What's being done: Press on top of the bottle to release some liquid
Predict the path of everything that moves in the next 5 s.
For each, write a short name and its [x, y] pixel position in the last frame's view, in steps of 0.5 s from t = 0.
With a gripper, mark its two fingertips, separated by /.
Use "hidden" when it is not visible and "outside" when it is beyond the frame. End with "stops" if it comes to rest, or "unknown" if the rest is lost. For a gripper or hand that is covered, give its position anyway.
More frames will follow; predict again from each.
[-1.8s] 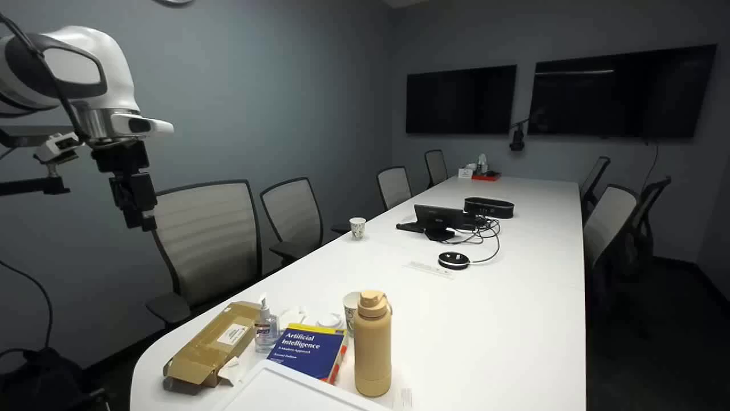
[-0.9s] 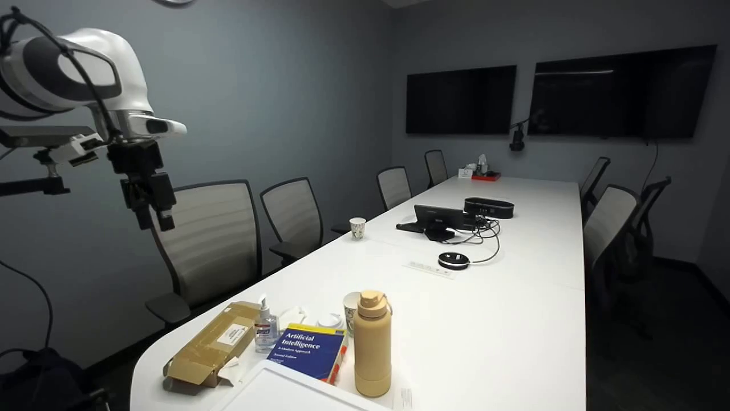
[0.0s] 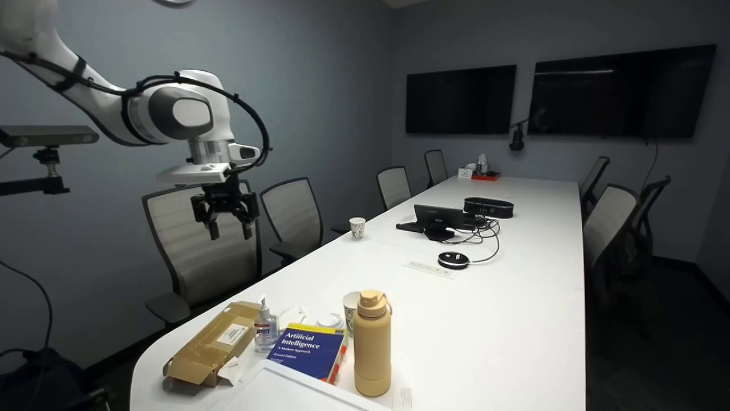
gripper: [249, 237]/[217, 238] [251, 247]/[238, 247] [256, 261]/[255, 261] [265, 272]/[264, 272] [266, 277]/[266, 277] [265, 284]/[265, 284] [263, 287]/[263, 287] [261, 292]/[261, 292] stops

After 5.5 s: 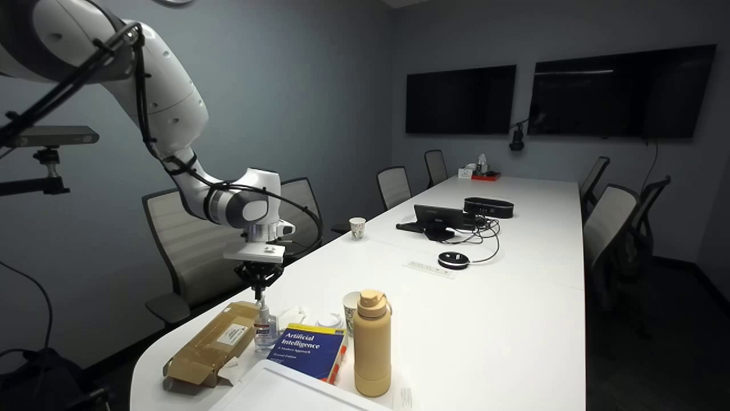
gripper: [260, 298]/[259, 298] [260, 298]/[259, 298] [260, 299]/[260, 299] [261, 298]/[260, 298] [261, 297]/[261, 297] [262, 286]/[261, 286] [262, 267]/[262, 267] [257, 244]/[256, 244] [259, 237]/[251, 237] [266, 237]/[238, 236] [266, 236]/[232, 234]

